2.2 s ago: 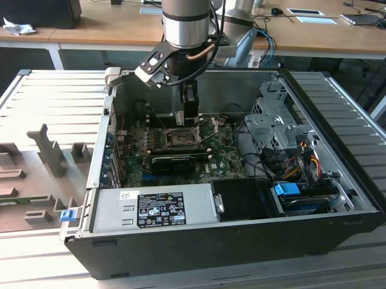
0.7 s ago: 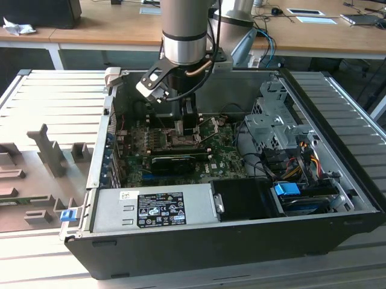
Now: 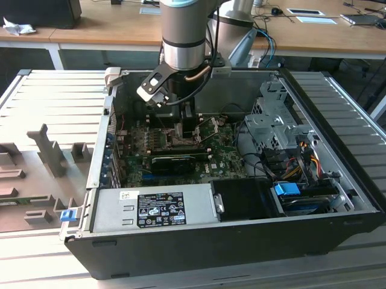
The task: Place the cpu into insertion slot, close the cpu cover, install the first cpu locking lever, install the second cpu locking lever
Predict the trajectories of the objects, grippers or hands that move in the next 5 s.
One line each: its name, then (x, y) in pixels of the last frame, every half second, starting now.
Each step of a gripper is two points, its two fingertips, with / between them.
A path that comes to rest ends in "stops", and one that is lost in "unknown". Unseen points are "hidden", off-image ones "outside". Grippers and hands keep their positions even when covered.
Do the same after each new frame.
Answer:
silver square CPU: (186, 129) (185, 130) (185, 131) (184, 132) (183, 134) stops
gripper: (188, 141)/(185, 128) (187, 141)/(185, 128) (187, 140)/(185, 128) (185, 142)/(183, 129) (184, 144)/(182, 132) (183, 147)/(181, 135) (183, 149)/(181, 133) (183, 149)/(181, 133) (183, 148)/(181, 132) (183, 147)/(181, 131) (183, 144)/(181, 129)

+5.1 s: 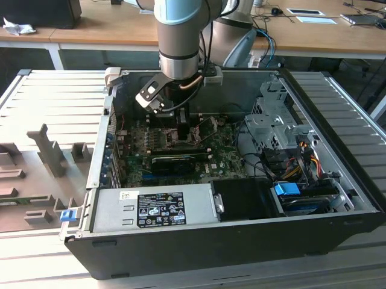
gripper: (183, 143)/(181, 131) (183, 139)/(182, 136) (182, 137)/(182, 137) (182, 136)/(182, 135) (184, 135)/(184, 135) (186, 133)/(186, 133) (186, 128)/(186, 128) (187, 124)/(187, 124) (189, 123)/(189, 123) (189, 120)/(189, 120) (192, 120)/(192, 119)

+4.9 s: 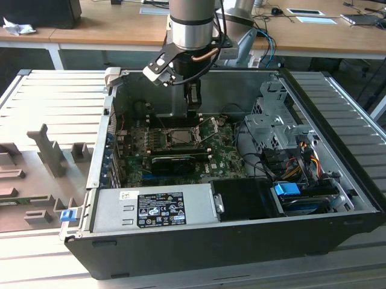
gripper: (192, 120)/(192, 120) (193, 118)/(193, 118) (195, 116)/(195, 116) (195, 114)/(195, 114) (199, 113)/(199, 113) (204, 113)/(204, 113) (210, 114)/(209, 114) (210, 118)/(210, 118) (216, 120)/(216, 120) (221, 123)/(221, 123) (223, 124)/(223, 124)

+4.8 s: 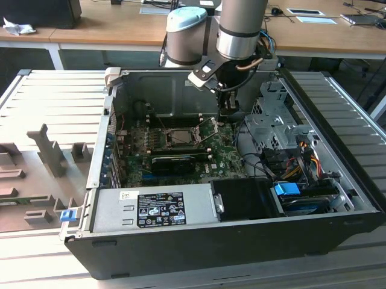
metal CPU cover frame: (206, 129) (206, 129) (206, 129) (205, 129) (205, 128) (200, 130) (194, 132) (189, 134) (183, 136) stops
gripper: (223, 124)/(223, 124) (225, 124)/(225, 124) (226, 127)/(226, 127) (224, 127)/(224, 127) (220, 127)/(220, 127) (211, 127)/(211, 127) (203, 128)/(203, 127) (197, 130)/(197, 130) (194, 132)/(194, 132) (187, 135)/(187, 135) (182, 137)/(182, 137)

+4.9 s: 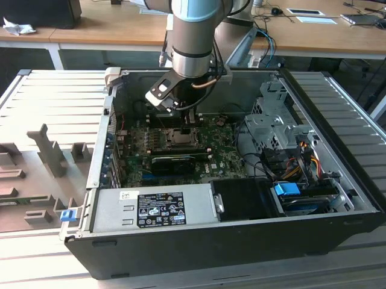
gripper: (183, 137)/(183, 137) (177, 138)/(177, 138) (175, 140)/(175, 140) (175, 141)/(175, 141) (175, 139)/(175, 139) (179, 139)/(179, 138) (183, 138)/(183, 138) (183, 138)/(183, 138) (183, 137)/(183, 137) (183, 135)/(183, 134) (184, 131)/(183, 131)

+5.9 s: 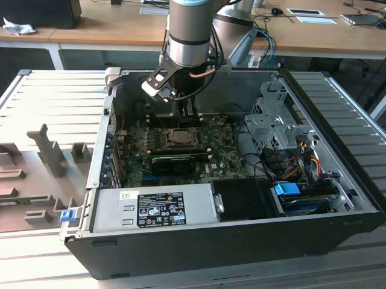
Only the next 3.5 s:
gripper: (184, 130)/(184, 130) (184, 129)/(184, 129) (184, 128)/(184, 128) (184, 127)/(184, 127) (184, 126)/(184, 126) (184, 125)/(184, 125) (184, 123)/(184, 123) (184, 120)/(184, 120)

